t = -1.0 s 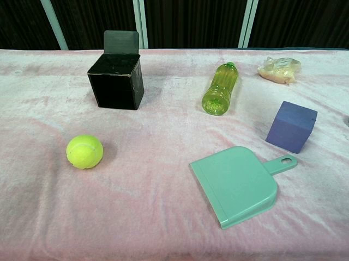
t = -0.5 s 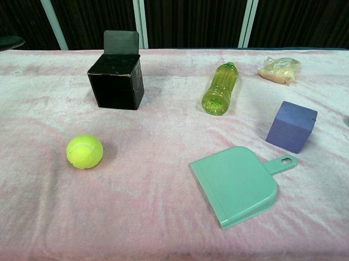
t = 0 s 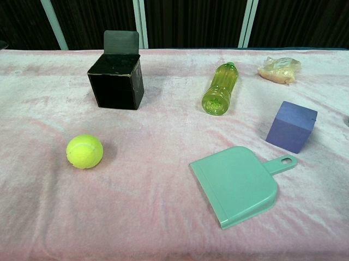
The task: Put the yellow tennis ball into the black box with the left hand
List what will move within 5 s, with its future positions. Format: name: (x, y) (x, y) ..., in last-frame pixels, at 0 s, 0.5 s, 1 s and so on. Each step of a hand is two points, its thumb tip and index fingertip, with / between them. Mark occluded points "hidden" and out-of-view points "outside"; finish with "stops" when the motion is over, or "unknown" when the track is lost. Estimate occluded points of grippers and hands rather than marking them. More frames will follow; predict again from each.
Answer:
yellow tennis ball: (85, 152) (85, 152) (85, 152) (85, 152) (85, 152) (85, 152) (86, 150) (89, 137) (96, 115) (104, 101) (115, 92)
left robot hand: outside outside outside (32, 165)/(36, 167) (48, 172)/(51, 174) (77, 190)/(80, 192) (89, 184)/(92, 187) (94, 170)/(97, 172) (100, 142)/(103, 144) (114, 131)/(116, 133) (127, 123)/(129, 124)

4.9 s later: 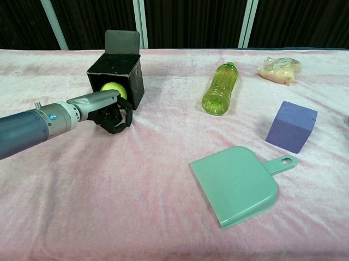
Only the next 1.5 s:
yellow tennis ball: (113, 94) (119, 85) hidden hidden
left robot hand: (126, 125)/(128, 126) (133, 116)/(135, 117) (131, 114)/(133, 115) (130, 113)/(133, 114)

